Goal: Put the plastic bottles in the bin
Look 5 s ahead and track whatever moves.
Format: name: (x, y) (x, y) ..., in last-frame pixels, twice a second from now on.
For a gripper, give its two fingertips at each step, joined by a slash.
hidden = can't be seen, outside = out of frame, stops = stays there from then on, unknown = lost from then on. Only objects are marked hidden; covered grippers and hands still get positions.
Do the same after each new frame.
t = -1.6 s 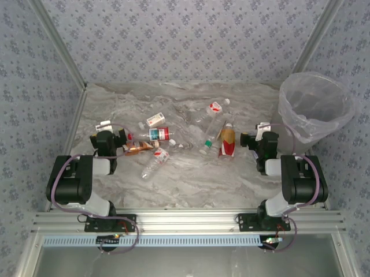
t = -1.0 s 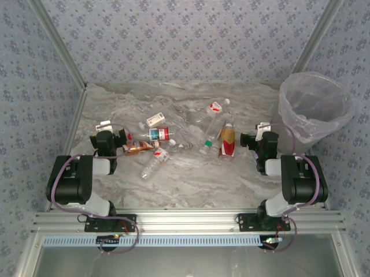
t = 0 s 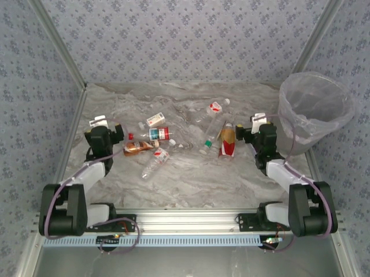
small clear bottle with blue label: (256, 152) (257, 152) (257, 152) (255, 152) (251, 152) (253, 140) (257, 124) (267, 106) (302, 78) hidden hidden
robot's left gripper: (94, 131)/(115, 125) (91, 143)/(109, 130) (97, 150)/(112, 135) (100, 150)/(115, 136) (101, 151)/(116, 136) (101, 151)/(116, 136) (102, 151)/(116, 136) (108, 146)/(122, 132) stops
robot's right gripper: (240, 125)/(261, 123) (239, 125)/(260, 124) (246, 132)/(266, 133) (245, 141)/(263, 142) (243, 145)/(255, 145) (246, 138)/(256, 139) (246, 124)/(257, 125) (259, 94)/(271, 95) (301, 65)/(317, 68) (319, 81)/(333, 85) (305, 97)/(318, 101)

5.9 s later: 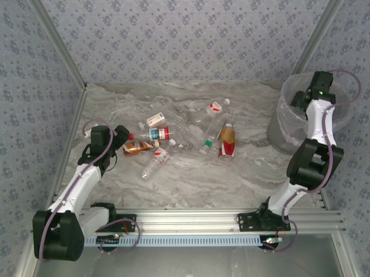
clear bottle with red and white label: (157, 161) (157, 161) (157, 161) (157, 161) (156, 161) (155, 161) (156, 159) (163, 156) (174, 152) (184, 151) (193, 149)
robot's left gripper: (109, 145)/(123, 131) (109, 148)/(123, 134) (114, 151)/(131, 139) (134, 159)/(155, 158) (139, 168)/(159, 172) (144, 172)/(161, 177) (149, 172)/(162, 176) (157, 170)/(168, 173) (169, 164)/(179, 168) (184, 159)/(193, 164) (187, 160)/(195, 165)
robot's right gripper: (299, 103)/(316, 110) (297, 89)/(320, 99) (278, 93)/(300, 103) (258, 99)/(280, 107) (253, 104)/(274, 111) (254, 105)/(276, 113) (267, 105)/(289, 116) (248, 111)/(269, 118) (225, 116)/(242, 123) (211, 121)/(224, 128) (202, 124)/(212, 129)

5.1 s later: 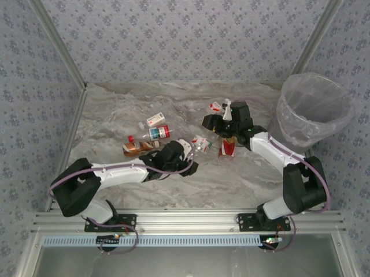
clear bottle with red and white label: (195, 149) (197, 149) (199, 148) (203, 145) (210, 136) (234, 121) (272, 104) (305, 99) (311, 103) (301, 108) (295, 109)
robot's left gripper: (188, 160)/(196, 165) (187, 159)/(198, 165) (185, 155)/(201, 165) (172, 147)/(191, 154) (156, 135)/(177, 137) (147, 133)/(168, 133) (140, 131)/(160, 130) (138, 133)/(158, 131) stops
robot's right gripper: (202, 122)/(210, 127) (203, 123)/(207, 126) (206, 123)/(211, 126) (211, 121)/(216, 123) (218, 109)/(224, 111) (251, 93)/(257, 95) (296, 82)/(303, 86) (342, 75)/(349, 81) (339, 86)/(345, 92) (322, 86)/(329, 91) (310, 90)/(316, 94)

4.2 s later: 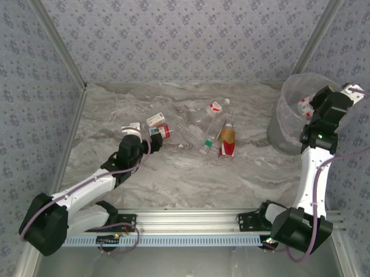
clear bottle with red and white label: (306, 107) (298, 109) (294, 110) (295, 113) (296, 116) stops
robot's left gripper: (138, 136)/(157, 133) (138, 135)/(157, 133) (138, 136)/(157, 133) (134, 138)/(154, 134) (124, 142)/(142, 134) (121, 139)/(139, 130) (119, 143)/(136, 132) stops
robot's right gripper: (330, 90)/(336, 95) (316, 87)/(323, 92) (307, 89)/(316, 95) (306, 90)/(323, 102) (306, 85)/(327, 100) (289, 79)/(313, 91) (241, 92)/(263, 96) (221, 118)/(241, 120) (221, 131)/(238, 133) (222, 137)/(238, 138) (222, 143)/(238, 144)

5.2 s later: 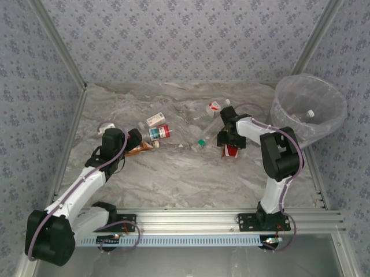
bottle with gold and red label: (231, 142) (231, 142) (233, 141) (235, 135) (242, 123) (255, 109) (268, 94) (286, 87) (307, 85) hidden hidden
robot's left gripper: (118, 143)/(135, 133) (118, 143)/(135, 133) (118, 143)/(135, 133) (124, 140)/(140, 131) (142, 136)/(158, 133) (166, 129)/(182, 135) (173, 133)/(188, 140) (172, 132)/(188, 139) (171, 130)/(186, 138) (168, 127)/(184, 134) (166, 126)/(182, 133)
robot's right gripper: (222, 144)/(238, 146) (223, 145)/(236, 146) (226, 144)/(238, 146) (228, 133)/(240, 134) (229, 122)/(242, 123) (231, 110)/(245, 110) (252, 88)/(267, 90) (290, 77)/(306, 82) (304, 81)/(321, 85) (315, 87)/(333, 90) (314, 92)/(334, 95)

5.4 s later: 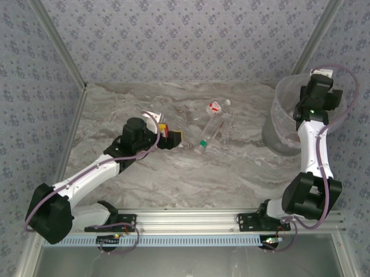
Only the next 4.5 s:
brown bottle: (140, 148) (140, 148) (140, 148) (140, 148) (140, 148) (140, 149) (146, 153) (150, 155) (154, 155) (157, 155)
robot's left gripper: (165, 127)/(181, 132) (154, 125)/(171, 128) (148, 126)/(166, 127) (138, 128)/(156, 126) (125, 134)/(141, 126) (126, 143)/(142, 134) (133, 157)/(149, 148) (137, 169)/(156, 167) (141, 165)/(158, 167) (148, 169)/(161, 171)
robot's right gripper: (313, 90)/(335, 93) (305, 88)/(330, 94) (292, 86)/(318, 94) (271, 93)/(296, 102) (259, 96)/(282, 103) (251, 98)/(275, 104) (248, 99)/(271, 104) stops

